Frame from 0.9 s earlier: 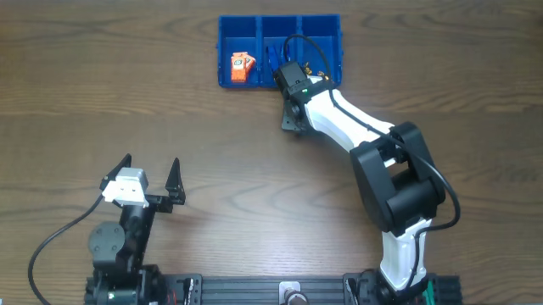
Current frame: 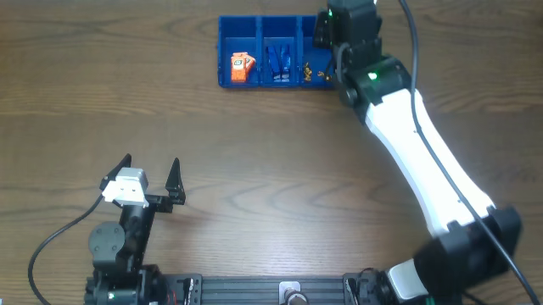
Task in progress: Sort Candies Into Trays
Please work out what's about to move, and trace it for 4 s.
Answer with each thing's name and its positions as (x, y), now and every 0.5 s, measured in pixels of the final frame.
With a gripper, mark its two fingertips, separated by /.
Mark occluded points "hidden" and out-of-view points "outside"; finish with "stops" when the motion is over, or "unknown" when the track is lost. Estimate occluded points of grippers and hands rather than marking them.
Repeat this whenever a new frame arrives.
robot's right gripper: (335, 6)/(342, 7) (333, 26)/(340, 26) (328, 32)/(335, 32) (311, 29)/(352, 29) (436, 65)/(505, 76) (421, 148)/(476, 159) (382, 152)/(430, 152) (377, 155)/(423, 154) (377, 155)/(423, 155)

